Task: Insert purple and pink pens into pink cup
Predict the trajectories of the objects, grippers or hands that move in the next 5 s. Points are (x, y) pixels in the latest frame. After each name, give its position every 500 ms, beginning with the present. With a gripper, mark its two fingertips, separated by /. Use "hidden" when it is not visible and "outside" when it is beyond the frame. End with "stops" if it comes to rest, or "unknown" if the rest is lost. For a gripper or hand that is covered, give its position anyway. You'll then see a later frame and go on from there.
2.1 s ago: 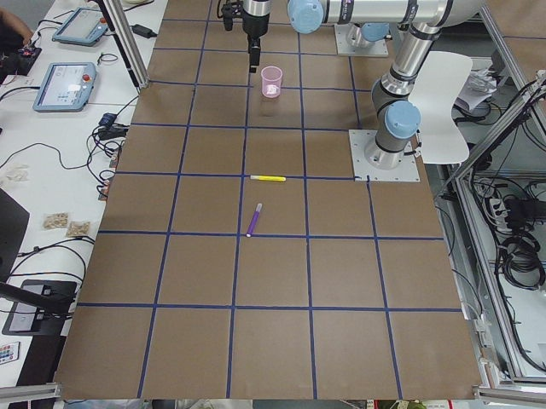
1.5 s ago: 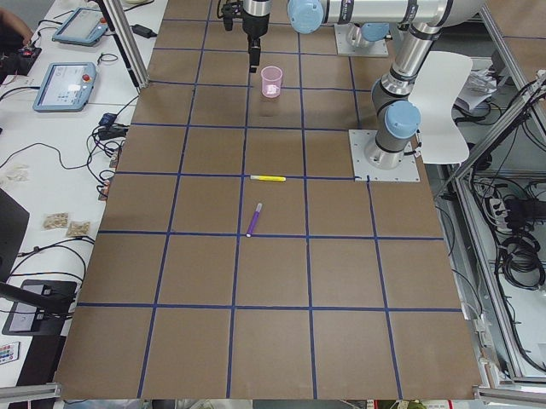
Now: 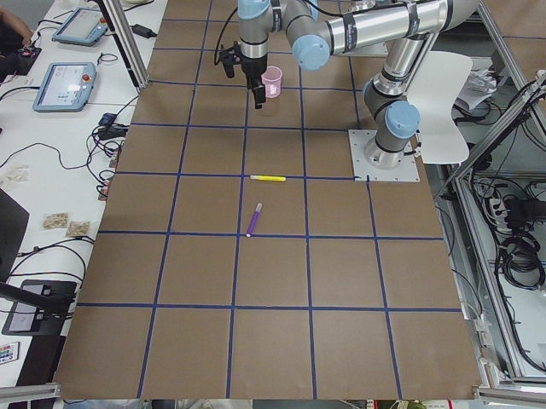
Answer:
purple pen: (254, 220) (254, 220) (254, 220) (254, 220) (254, 220) (254, 220) (253, 220) (252, 220) (250, 219) (242, 211) (235, 193)
pink pen: hidden (257, 14) (257, 14) (257, 14) (252, 10) (247, 5) (246, 12) (250, 31) (253, 49) (256, 57) (258, 61)
left gripper: (258, 108)/(262, 101) (261, 128)/(267, 122) (257, 163)/(271, 161) (253, 199)/(275, 202) (249, 205)/(274, 208) (246, 211)/(271, 214) (245, 214)/(268, 216) (248, 213)/(262, 214) (251, 212)/(256, 213) (244, 203)/(249, 204) (237, 185)/(242, 186)
right gripper: outside (247, 10)/(247, 4) (249, 14)/(249, 8) (251, 18)/(251, 13) (246, 12)/(246, 8) (241, 7)/(241, 3) (241, 13)/(241, 10) (244, 30)/(245, 27) (248, 47)/(249, 44) (251, 55)/(252, 52) (254, 61)/(256, 55)

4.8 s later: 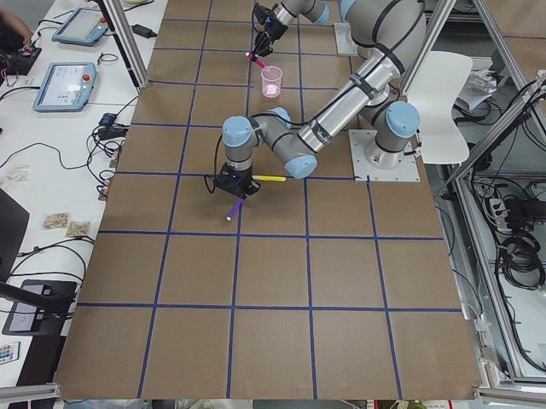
purple pen: (237, 205) (231, 173) (227, 149) (231, 122) (238, 99) (251, 81) (261, 69) (268, 67) (271, 67) (271, 72) (270, 79)
pink pen: (258, 61) hidden hidden hidden (269, 80) stops
left gripper: (240, 198)/(245, 199) (233, 167)/(238, 167) (229, 144)/(234, 145) (232, 118)/(237, 120) (239, 96)/(244, 99) (252, 80)/(256, 82) (262, 68)/(266, 70) (269, 66)/(274, 68) (272, 66)/(276, 68) (269, 65)/(277, 69) (266, 63)/(279, 71)

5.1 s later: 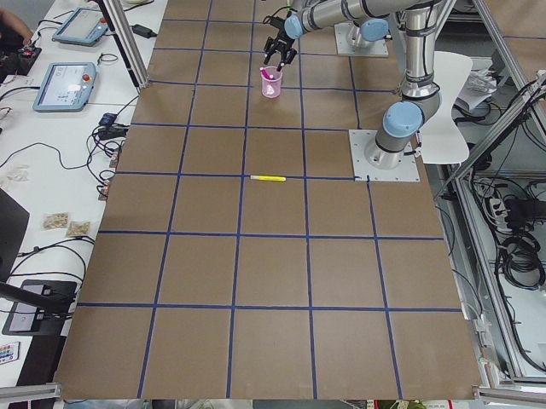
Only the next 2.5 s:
left gripper: (265, 63)/(279, 71) (262, 58)/(277, 68) (243, 60)/(258, 70) (238, 68)/(248, 78) (247, 80)/(249, 89) (253, 89)/(249, 96)

